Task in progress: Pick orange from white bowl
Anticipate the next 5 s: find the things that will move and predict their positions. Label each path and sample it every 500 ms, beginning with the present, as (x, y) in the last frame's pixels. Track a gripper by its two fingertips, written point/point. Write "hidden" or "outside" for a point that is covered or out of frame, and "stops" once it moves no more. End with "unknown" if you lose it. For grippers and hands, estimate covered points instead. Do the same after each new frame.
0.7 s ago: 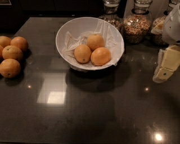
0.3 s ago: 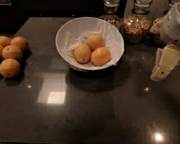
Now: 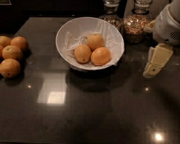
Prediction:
robot gripper: (146, 76)/(144, 30) (133, 72)/(133, 29) (119, 69)/(121, 30) (110, 66)/(114, 32) (109, 64)/(113, 34) (107, 63)/(111, 34) (105, 62)/(109, 33) (103, 61)/(108, 34) (101, 61)/(106, 36) (99, 61)/(105, 39) (97, 63)/(103, 42)

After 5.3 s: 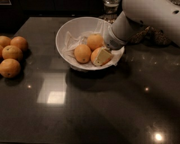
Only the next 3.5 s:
orange: (101, 57) (101, 56) (101, 56) (101, 56) (101, 56) (102, 55) (104, 49) (106, 46)
orange: (95, 42) (95, 42) (94, 42) (94, 42) (94, 42) (97, 44) (99, 49) (101, 53)
robot gripper: (96, 65)/(102, 44) (95, 66)/(101, 44) (96, 66)/(101, 45) (96, 65)/(102, 46) (96, 65)/(102, 46) (98, 63)/(103, 45) (101, 59)/(106, 40) (104, 55)/(107, 37)

